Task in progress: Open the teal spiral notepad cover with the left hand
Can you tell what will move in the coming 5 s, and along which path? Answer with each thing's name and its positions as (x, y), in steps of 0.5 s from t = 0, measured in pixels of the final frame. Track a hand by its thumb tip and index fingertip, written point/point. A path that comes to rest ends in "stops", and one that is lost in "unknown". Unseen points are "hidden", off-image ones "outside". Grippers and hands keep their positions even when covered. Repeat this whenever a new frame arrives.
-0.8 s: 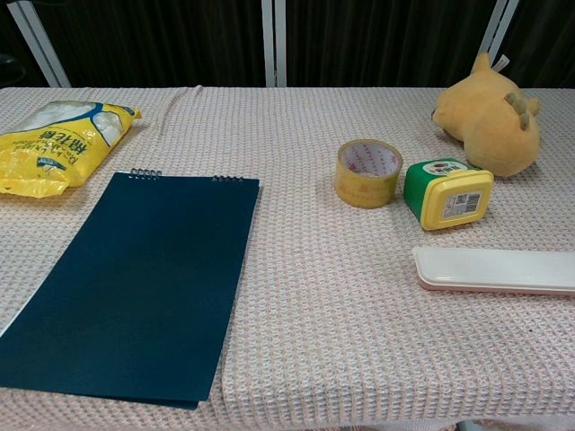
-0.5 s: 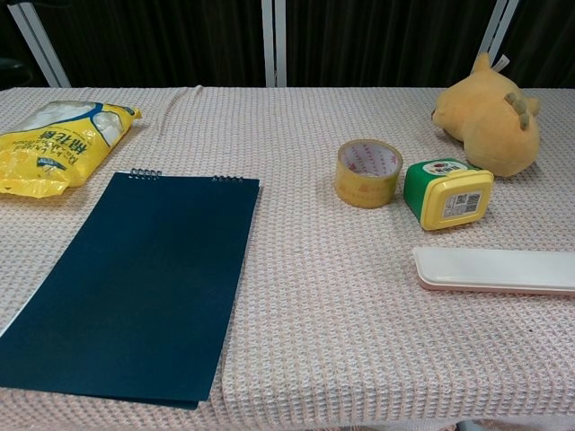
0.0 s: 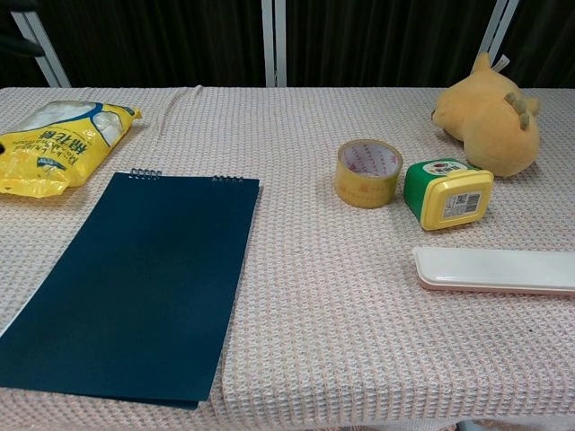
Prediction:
teal spiral notepad: (140, 284) (140, 284) (140, 284) (140, 284) (140, 284) (141, 283) (142, 281) (145, 273) (150, 266) (154, 262) (156, 259)
left robot hand: (4, 149)/(43, 53) outside (0, 292)/(40, 241) (0, 307)/(46, 260) (0, 323)/(52, 278) (0, 326)/(54, 282) (0, 330)/(53, 288) (0, 337)/(41, 308) (0, 342)/(14, 329) (0, 331)/(5, 322) (54, 229)/(57, 222)

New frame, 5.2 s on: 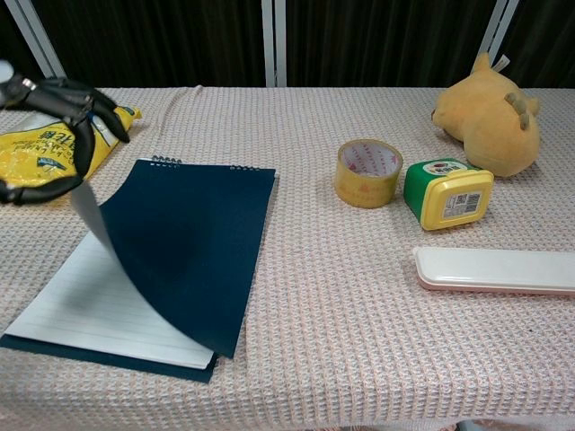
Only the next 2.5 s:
teal spiral notepad: (156, 259) (171, 215) (173, 200) (173, 198) (172, 233) (172, 233)
left robot hand: (81, 180)/(83, 174) (193, 38)/(199, 31) outside outside outside outside

